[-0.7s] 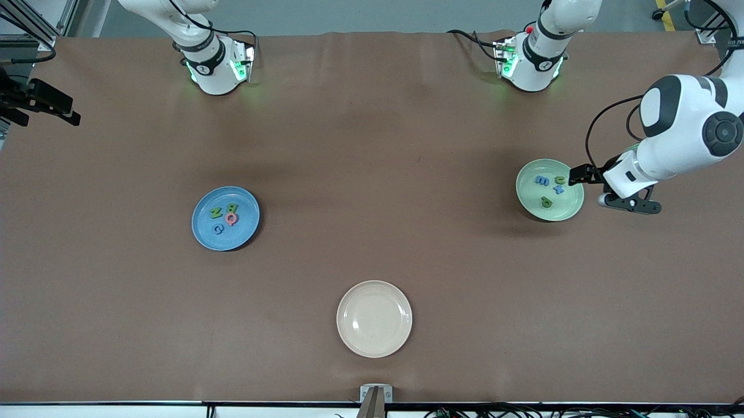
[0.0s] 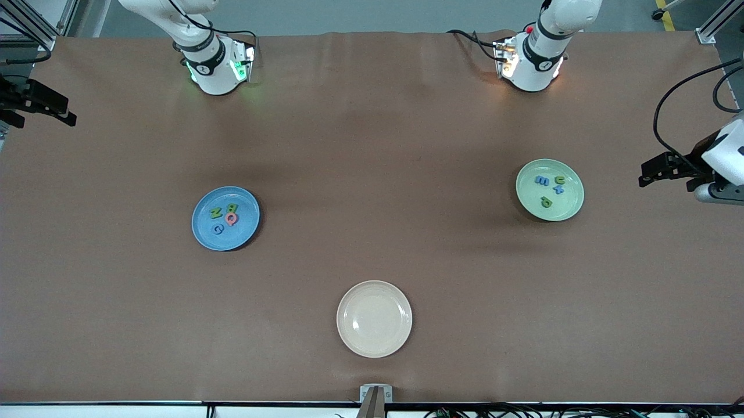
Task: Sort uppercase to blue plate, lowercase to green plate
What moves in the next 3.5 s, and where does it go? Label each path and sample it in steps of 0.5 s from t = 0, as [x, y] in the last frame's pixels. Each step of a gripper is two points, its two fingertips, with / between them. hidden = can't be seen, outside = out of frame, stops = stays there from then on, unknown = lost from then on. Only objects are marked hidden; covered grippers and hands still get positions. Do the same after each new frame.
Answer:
robot's left gripper: [642, 184]/[686, 188] [658, 172]/[705, 176] [661, 159]/[712, 165] [646, 166]/[696, 172] [634, 165]/[686, 171] [638, 155]/[691, 160] [640, 142]/[692, 147] [643, 140]/[696, 145]

